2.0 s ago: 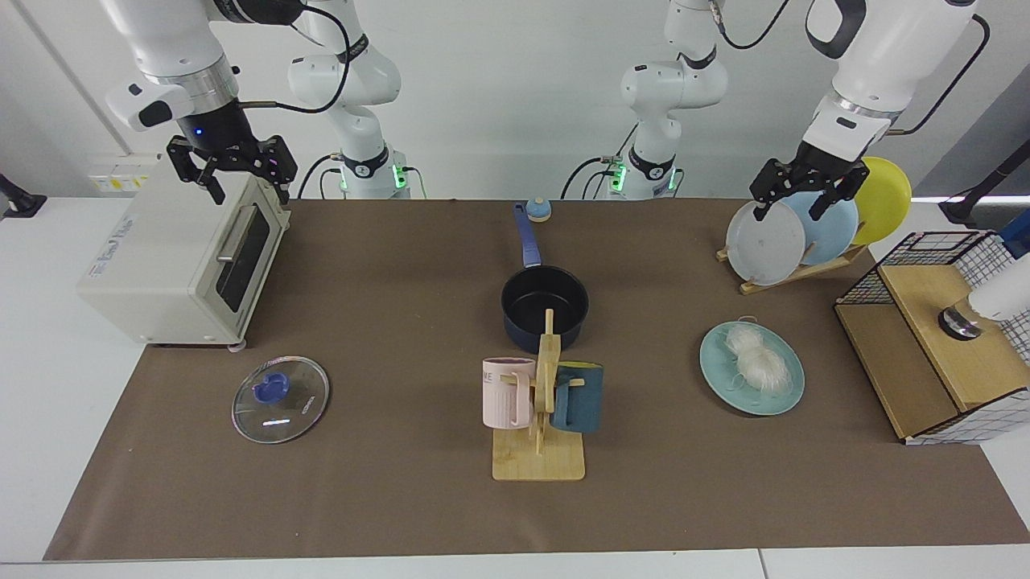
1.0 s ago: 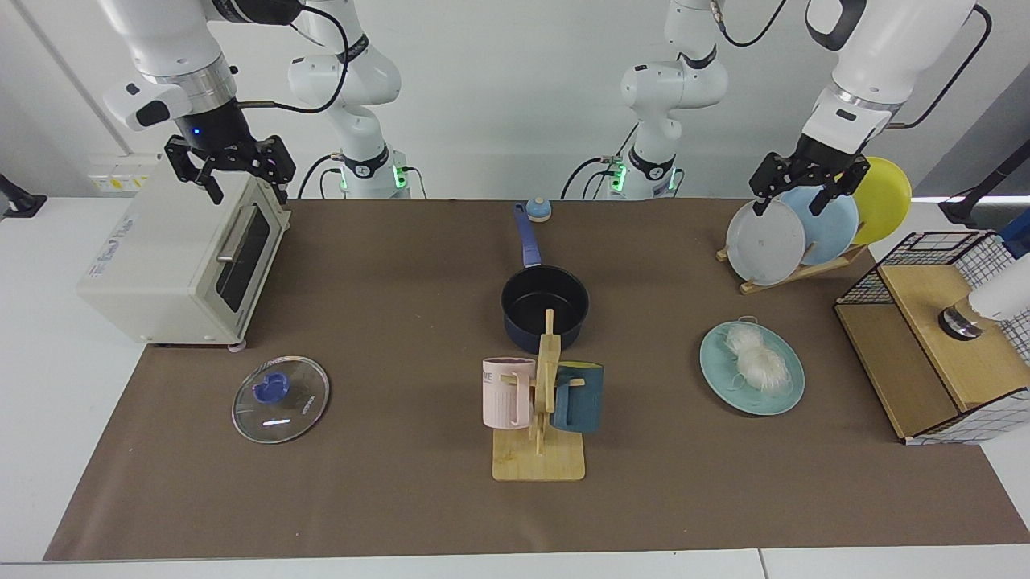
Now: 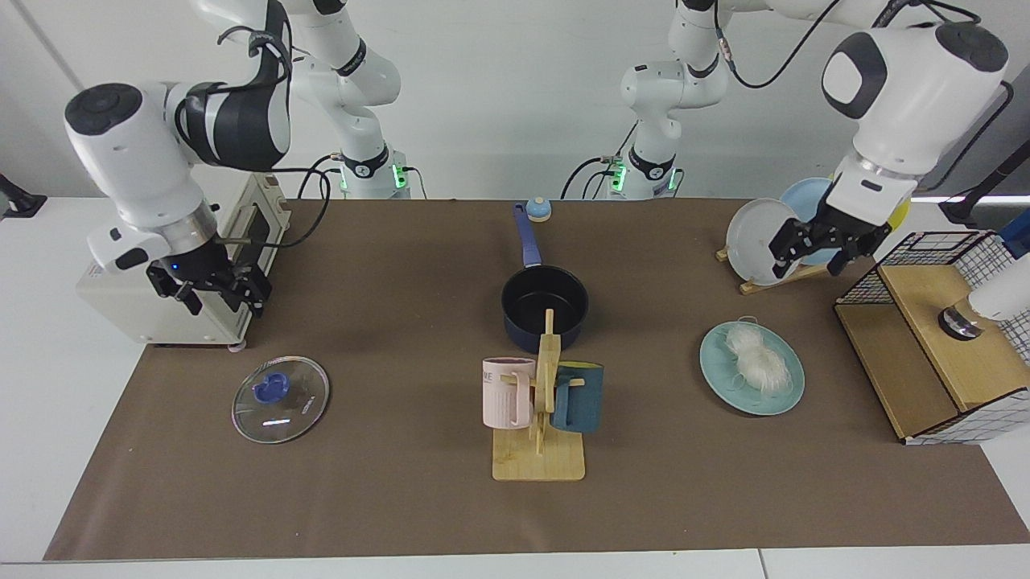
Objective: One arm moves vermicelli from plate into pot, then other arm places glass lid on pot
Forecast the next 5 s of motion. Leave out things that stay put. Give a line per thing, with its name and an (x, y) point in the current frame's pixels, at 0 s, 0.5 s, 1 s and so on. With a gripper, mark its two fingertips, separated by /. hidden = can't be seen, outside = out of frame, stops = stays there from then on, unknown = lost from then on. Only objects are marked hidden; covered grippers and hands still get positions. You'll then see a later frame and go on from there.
glass lid with blue knob: (280, 399) (280, 399) (280, 399) (280, 399) (280, 399) (280, 398) (273, 384) (261, 342) (255, 317) (251, 309) (257, 307)
white vermicelli bundle: (756, 359) (756, 359) (756, 359) (756, 359) (755, 359) (724, 333) (605, 301) (566, 300) (554, 304) (550, 314) (549, 315)
robot's left gripper: (780, 315)/(829, 311) (796, 369)/(844, 362) (759, 384)/(802, 377) (749, 381)/(785, 374) (757, 379)/(776, 374) (737, 357)/(755, 351) (612, 318)/(630, 312) (570, 318)/(587, 313) (554, 316)/(570, 313) (575, 311)/(620, 300) (649, 287)/(698, 276)
robot's right gripper: (207, 340)/(264, 342) (227, 391)/(279, 395) (245, 392)/(294, 397) (249, 392)/(297, 395) (256, 394)/(290, 396) (256, 393)/(289, 395) (249, 377)/(284, 379) (234, 333)/(271, 335) (226, 307)/(264, 309) (221, 299)/(260, 301) (310, 290)/(347, 290)

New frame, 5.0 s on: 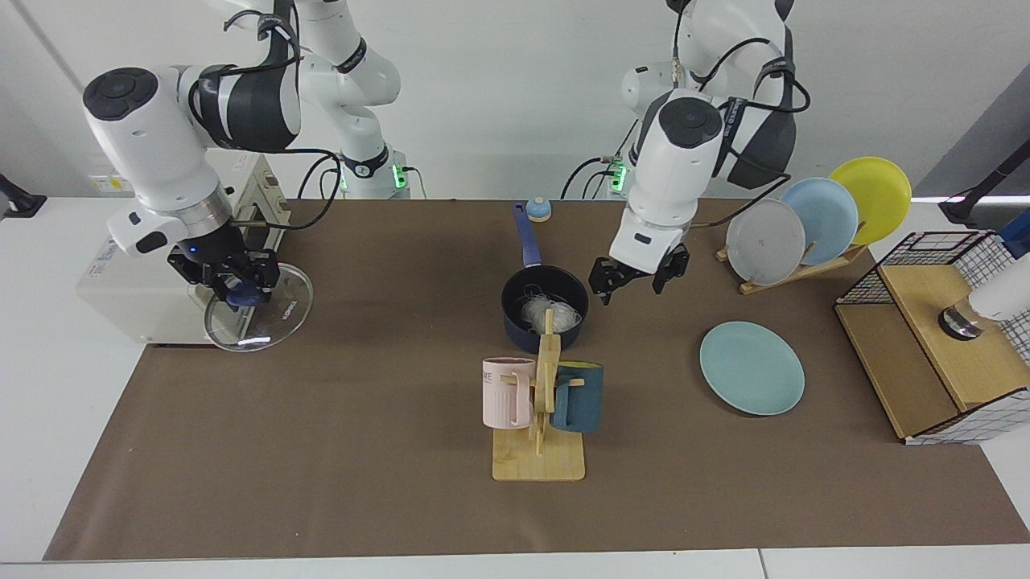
glass lid with blue knob: (257, 307) (366, 295) (502, 277) (547, 302) stops
robot's left gripper: (650, 287)/(698, 276) (671, 260)/(722, 252) (739, 225)/(793, 224) (741, 226)/(796, 225) (736, 228)/(792, 228) (735, 228)/(791, 228) (740, 232)/(796, 232) stops
robot's right gripper: (312, 290)/(349, 290) (442, 261)/(477, 262) (522, 282)/(554, 286) (532, 292)/(563, 296) (540, 293)/(571, 296) (531, 290)/(562, 292) stops

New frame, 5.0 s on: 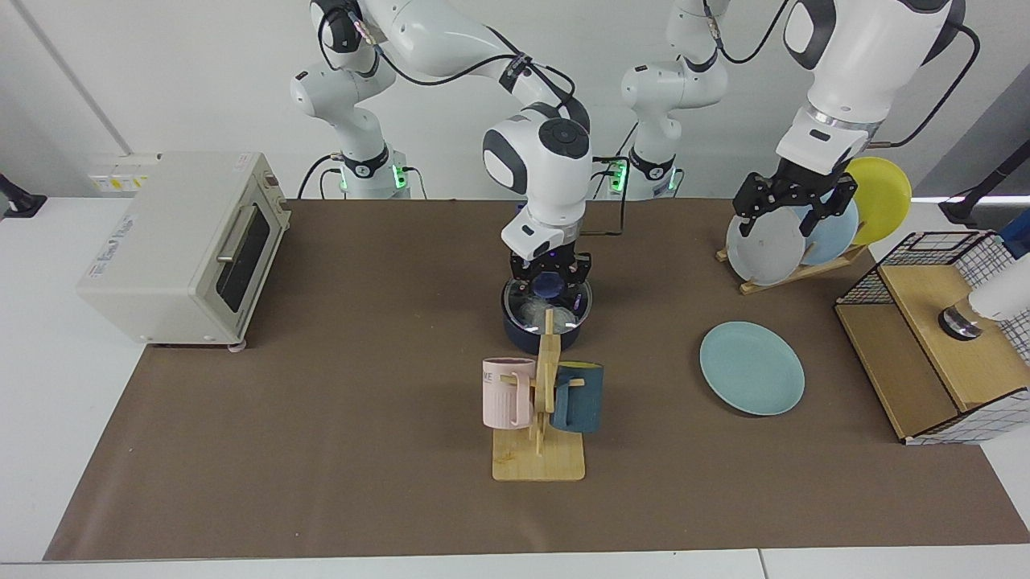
robot's right gripper: (531, 291)/(562, 293) (531, 291)/(562, 293) (531, 291)/(562, 293) (531, 291)/(561, 292) (530, 290)/(561, 292) (515, 287)/(559, 291) (496, 271)/(544, 277) (464, 259)/(514, 269) (322, 241)/(381, 249) (254, 226)/(315, 235) (242, 225)/(301, 233)

